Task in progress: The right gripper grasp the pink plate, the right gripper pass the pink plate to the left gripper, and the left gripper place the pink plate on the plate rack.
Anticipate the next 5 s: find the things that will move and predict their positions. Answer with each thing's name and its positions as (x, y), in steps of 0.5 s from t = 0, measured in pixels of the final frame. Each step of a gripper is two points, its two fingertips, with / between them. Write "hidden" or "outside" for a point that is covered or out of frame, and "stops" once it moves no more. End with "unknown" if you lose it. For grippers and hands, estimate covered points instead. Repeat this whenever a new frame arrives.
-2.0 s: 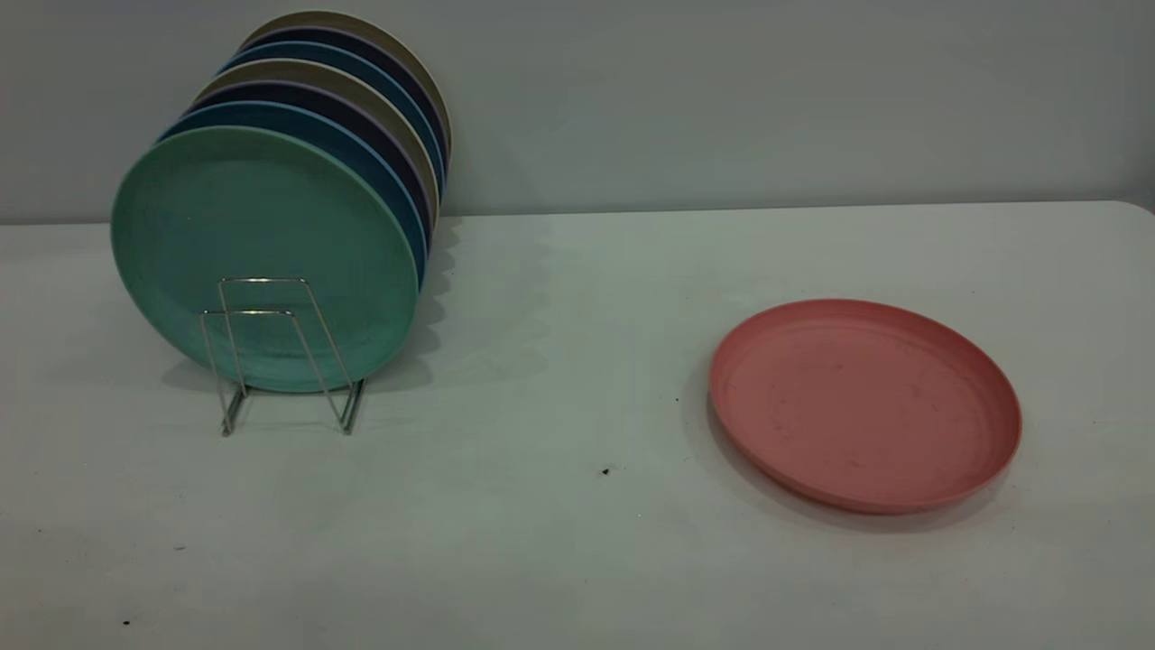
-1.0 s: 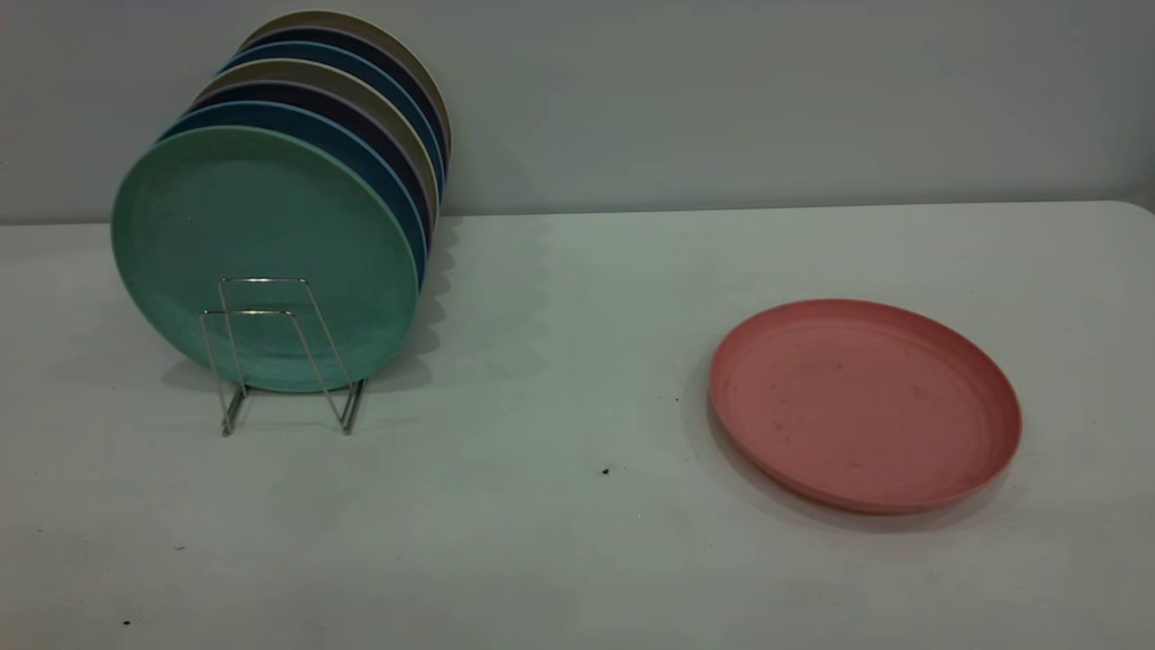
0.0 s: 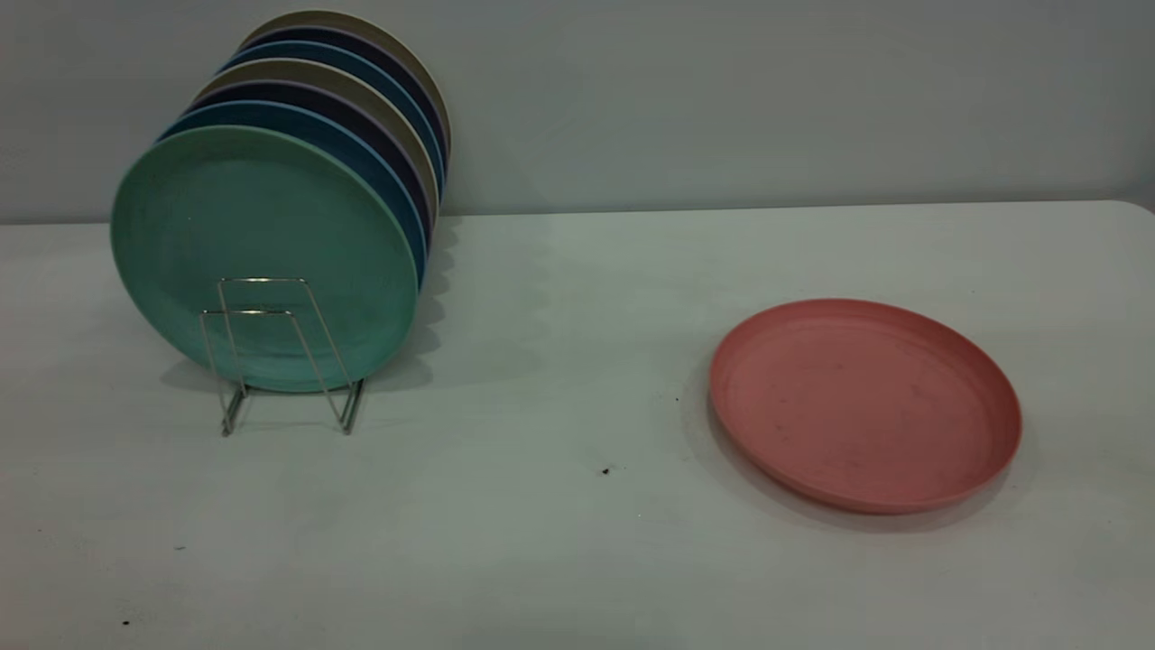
pink plate: (864, 406) (864, 406) (864, 406) (864, 406) (852, 411) (802, 391) (732, 365) (673, 365) (675, 352) (666, 351) (511, 196)
robot's left gripper: outside (46, 132)/(119, 110) (392, 187)/(452, 177) (538, 293)/(604, 292) (543, 286)/(608, 285) (559, 273)/(627, 261) (565, 259)/(634, 242) (578, 279)/(638, 260) (595, 274)/(609, 270) (592, 282)/(605, 279) (504, 19)/(514, 23)
robot's right gripper: outside (1037, 280)/(1113, 303) (995, 322)/(1052, 356) (998, 387)/(1045, 423) (952, 424)/(981, 453) (918, 423)/(919, 424) (861, 397)/(862, 398) (796, 401)/(797, 402) (793, 388)/(794, 390) (800, 281)/(813, 311) outside/(1005, 36)

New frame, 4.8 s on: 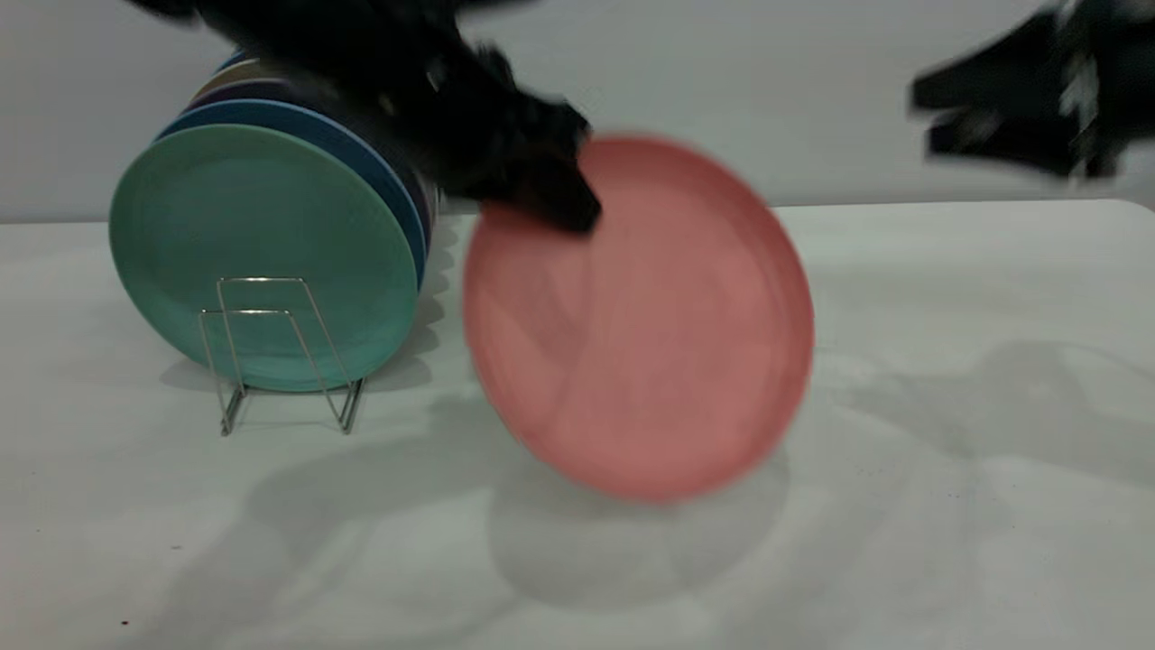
pink plate: (639, 316) (320, 16) (148, 81) (164, 152) (174, 144) (194, 179) (223, 231) (249, 280) (249, 289) stops
robot's left gripper: (577, 205)/(588, 206) outside outside (196, 32)/(191, 48) (211, 28)/(206, 44) (235, 71)/(230, 86) (250, 123)/(246, 137) (236, 121)/(232, 152) (240, 96)/(240, 136) outside/(169, 11) outside
robot's right gripper: (922, 87)/(935, 130) outside outside outside outside outside outside outside outside outside outside

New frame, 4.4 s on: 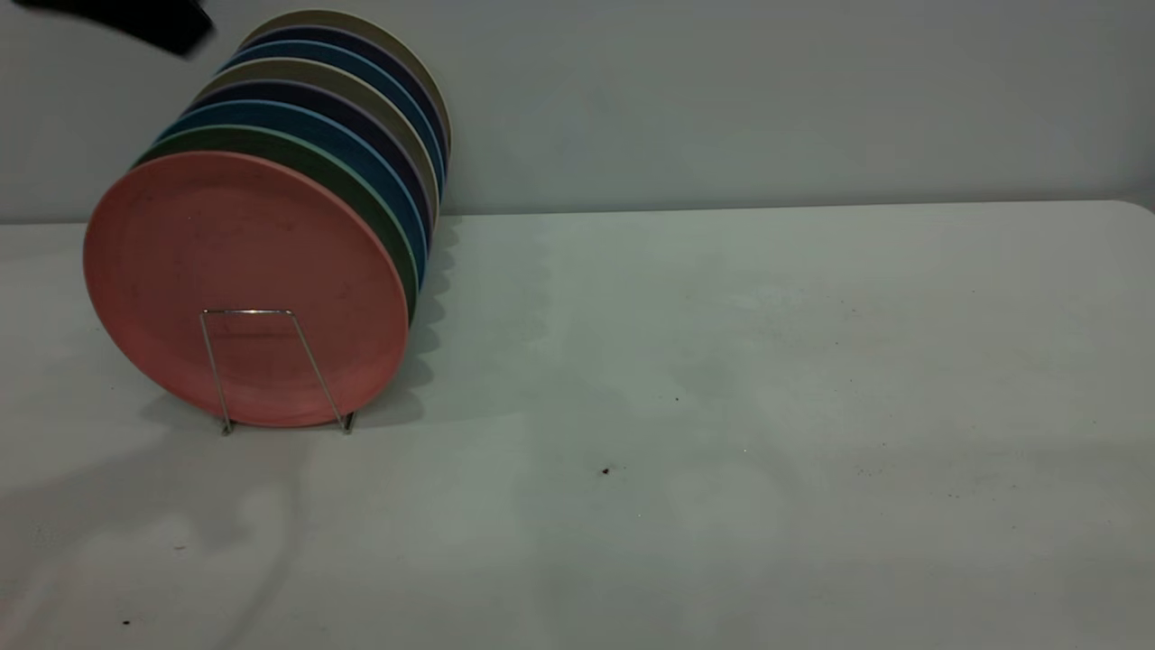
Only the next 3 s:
robot's left gripper: (188, 7)/(196, 38) outside outside outside outside outside outside

